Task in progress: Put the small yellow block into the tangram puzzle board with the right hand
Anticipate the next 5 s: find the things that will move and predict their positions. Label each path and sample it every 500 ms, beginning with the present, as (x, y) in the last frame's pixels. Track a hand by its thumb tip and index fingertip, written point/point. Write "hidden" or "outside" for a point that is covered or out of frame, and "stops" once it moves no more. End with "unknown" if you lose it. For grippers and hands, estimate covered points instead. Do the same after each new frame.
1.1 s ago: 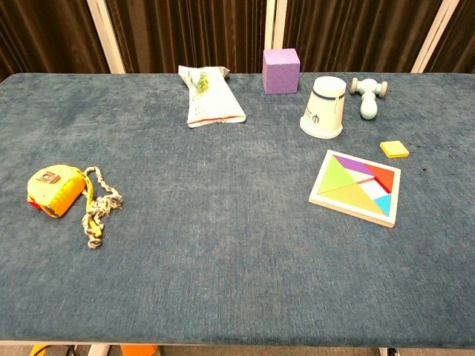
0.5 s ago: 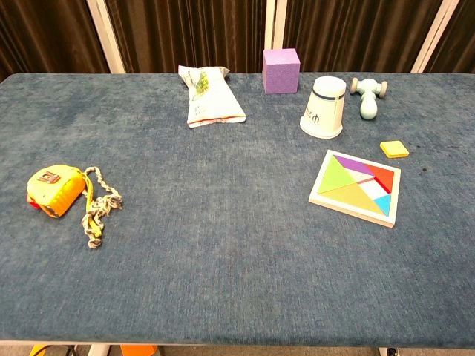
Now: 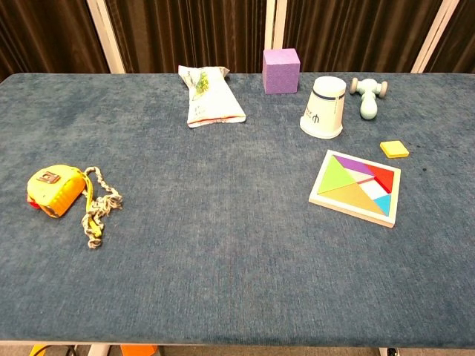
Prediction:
small yellow block: (394, 149) (394, 149) (394, 149) (394, 149) (396, 151) (403, 133) (393, 156) (376, 175) (376, 181) (376, 183) (375, 185)
right robot hand: outside (432, 149)/(398, 101) (411, 160)/(384, 125) (406, 161)/(384, 138) (403, 160)/(389, 142) (411, 142)/(395, 124) (404, 165)/(381, 148) (387, 183)/(365, 165) (388, 189)/(365, 172) (385, 192)/(365, 173) (389, 191)/(364, 169)

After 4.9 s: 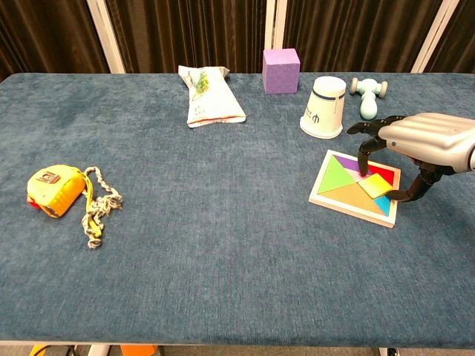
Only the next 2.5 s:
right robot hand: (387, 194)/(364, 175) (396, 177)/(364, 142) (390, 178)/(355, 139) (388, 180)/(351, 139) (384, 178)/(347, 136) outside

